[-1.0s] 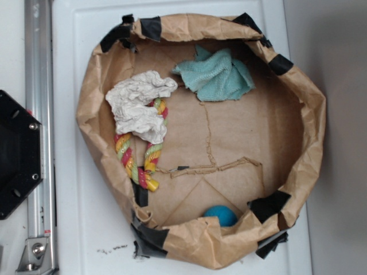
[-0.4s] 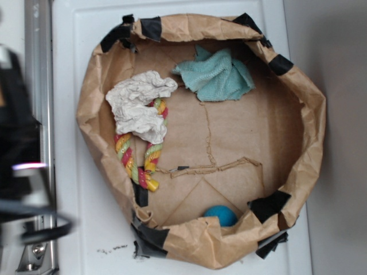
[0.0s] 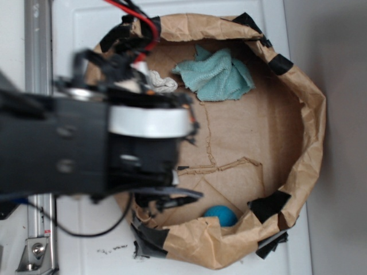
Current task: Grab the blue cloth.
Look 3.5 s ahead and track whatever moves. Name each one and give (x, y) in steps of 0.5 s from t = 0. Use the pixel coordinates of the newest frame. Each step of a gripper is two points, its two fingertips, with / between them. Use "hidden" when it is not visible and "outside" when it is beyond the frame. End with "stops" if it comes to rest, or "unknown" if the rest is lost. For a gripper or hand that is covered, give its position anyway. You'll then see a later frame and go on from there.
black robot gripper: (129, 95)/(140, 175) (182, 66)/(190, 142) (205, 62)/(211, 119) (221, 64)/(225, 99) (233, 79)/(235, 100) (238, 114)/(239, 131) (243, 148)/(242, 163) (247, 175)/(245, 188)

